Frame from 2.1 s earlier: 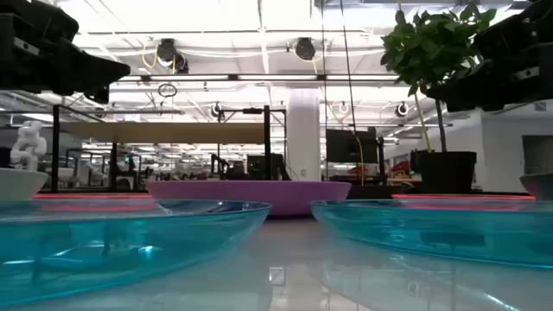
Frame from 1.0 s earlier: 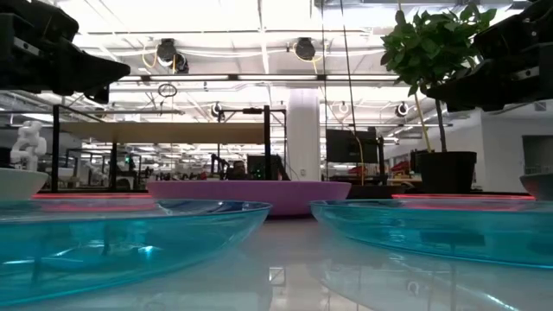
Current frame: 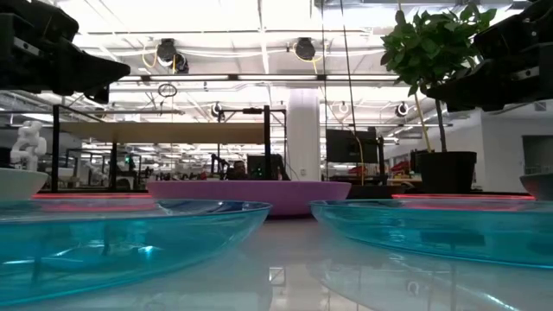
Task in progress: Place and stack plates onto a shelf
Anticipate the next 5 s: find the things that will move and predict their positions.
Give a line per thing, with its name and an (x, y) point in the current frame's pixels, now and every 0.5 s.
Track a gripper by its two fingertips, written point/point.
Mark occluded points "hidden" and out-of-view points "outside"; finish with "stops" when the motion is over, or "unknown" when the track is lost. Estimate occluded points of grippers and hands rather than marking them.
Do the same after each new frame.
robot's left gripper: (127, 70)/(127, 70) (127, 70)/(127, 70) (127, 70)/(127, 70) (127, 70)/(127, 70) (127, 70)/(127, 70) (127, 70)/(127, 70) (127, 71)/(127, 70) (127, 73)/(127, 73) (125, 78)/(125, 78) (133, 39)/(133, 38) (155, 24)/(155, 24)
robot's right gripper: (429, 102)/(429, 102) (429, 102)/(429, 102) (429, 102)/(429, 102) (429, 102)/(429, 102) (423, 76)/(423, 76) (414, 27)/(414, 27) outside outside (385, 28)/(385, 28) (377, 46)/(377, 46) (370, 91)/(370, 91)

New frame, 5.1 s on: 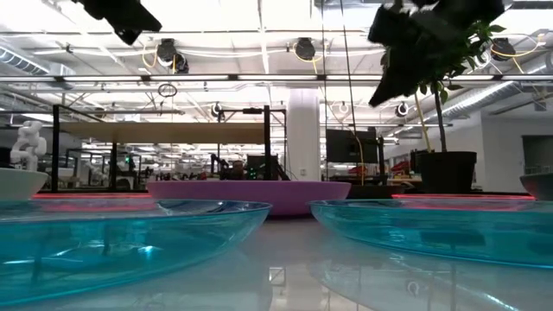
black plate: (342, 195) (342, 195) (342, 195) (342, 195) (342, 190) (342, 178) (341, 143) (336, 120) (329, 110) (319, 99) (313, 91)
robot's left gripper: (160, 31)/(160, 31) (173, 54)/(172, 54) (180, 54)/(180, 54) (187, 57)/(187, 57) (188, 56)/(188, 55) (188, 55)/(188, 55) (193, 50)/(193, 49) (203, 54)/(202, 53) (234, 73)/(225, 74) (256, 64)/(238, 74) (252, 88)/(236, 100)
robot's right gripper: (367, 104)/(367, 104) (363, 158)/(362, 158) (364, 187)/(359, 183) (363, 193)/(358, 190) (357, 200)/(355, 199) (353, 173)/(353, 173) (358, 131)/(358, 131) (365, 110)/(364, 110) (369, 102)/(369, 102) (366, 89)/(365, 89) (366, 79)/(366, 79)

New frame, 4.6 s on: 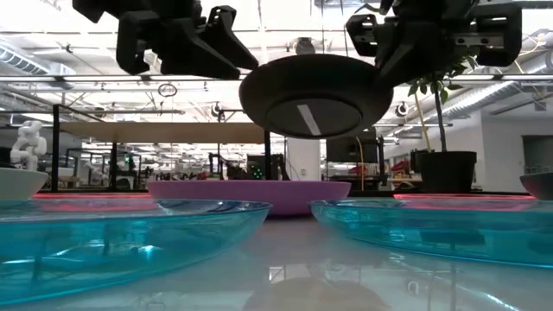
black plate: (316, 97) (312, 89) (310, 89) (306, 77) (302, 66) (292, 54) (262, 44) (202, 46) (165, 59) (141, 75) (131, 96)
robot's left gripper: (254, 66)/(235, 77) (253, 90)/(240, 100) (249, 85)/(242, 90) (246, 86)/(243, 88) (246, 87)/(243, 89) (246, 57)/(243, 58) (232, 37)/(230, 38) (190, 33)/(189, 33) (158, 53)/(157, 54) (147, 64)/(147, 64) (144, 94)/(144, 95)
robot's right gripper: (365, 88)/(364, 88) (368, 79)/(367, 78) (370, 82)/(369, 82) (352, 71)/(342, 69) (330, 24)/(311, 31) outside outside outside/(378, 3) outside stops

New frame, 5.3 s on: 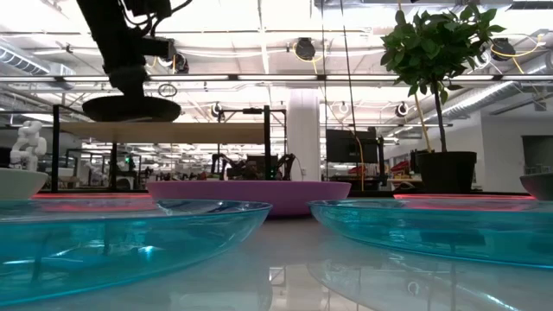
robot's left gripper: (144, 109)/(144, 110) (142, 118)/(142, 119) (142, 117)/(143, 121) (144, 97)/(147, 102) (149, 72)/(149, 71) (139, 46)/(126, 40) (147, 29)/(129, 22) (158, 25)/(142, 17) stops
robot's right gripper: outside outside outside outside outside outside/(374, 9) (401, 16)/(390, 29) (432, 73)/(420, 85) (510, 147)/(490, 151) (542, 164)/(516, 162) (536, 181)/(518, 177)

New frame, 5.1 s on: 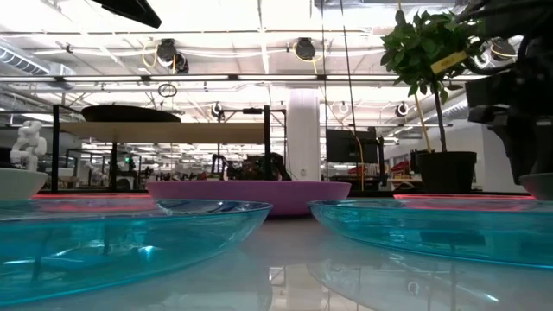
translucent pink plate: (464, 204) (473, 180) (471, 190) (470, 198) (468, 204) (465, 197) (462, 190) (451, 176) (408, 133) (355, 100) (310, 76)
robot's left gripper: (159, 25)/(142, 17) (159, 25)/(142, 17) (159, 25)/(142, 17) (159, 25)/(142, 18) (160, 26)/(144, 19) (160, 25)/(144, 18) (161, 25)/(145, 19) (161, 25)/(145, 19) (160, 26)/(145, 18) (155, 27)/(140, 17) (149, 21)/(132, 11)
robot's right gripper: (537, 185)/(518, 180) (546, 199)/(525, 193) (544, 194)/(523, 188) (541, 192)/(520, 187) (545, 183)/(524, 179) (541, 200)/(530, 197) (530, 200)/(530, 200) (479, 154)/(479, 154) (437, 104)/(437, 104) (369, 80)/(369, 80) (327, 62)/(327, 62)

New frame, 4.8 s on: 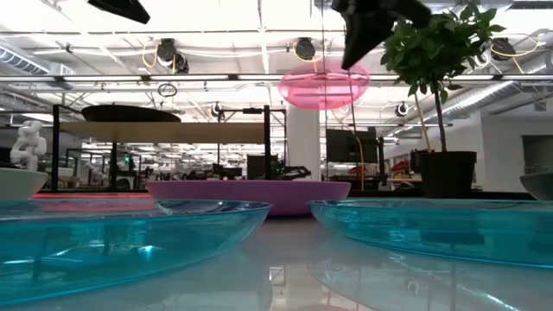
translucent pink plate: (324, 85) (290, 67) (258, 56) (228, 79) (221, 96) (219, 98) (223, 104) (227, 116) (228, 120) stops
robot's left gripper: (148, 21)/(129, 11) (152, 21)/(136, 12) (154, 21)/(139, 12) (155, 22)/(141, 14) (155, 22)/(141, 14) (155, 22)/(140, 14) (155, 22)/(140, 14) (155, 22)/(140, 14) (155, 23)/(140, 15) (170, 33)/(160, 29) (194, 60)/(192, 61)
robot's right gripper: (341, 67)/(341, 67) (307, 56)/(307, 56) (274, 53)/(274, 53) (241, 77)/(241, 77) (236, 93)/(236, 93) (234, 93)/(234, 93) (238, 97)/(238, 97) (242, 101)/(242, 99) (240, 90)/(240, 87) (268, 23)/(268, 26) (312, 37)/(311, 42)

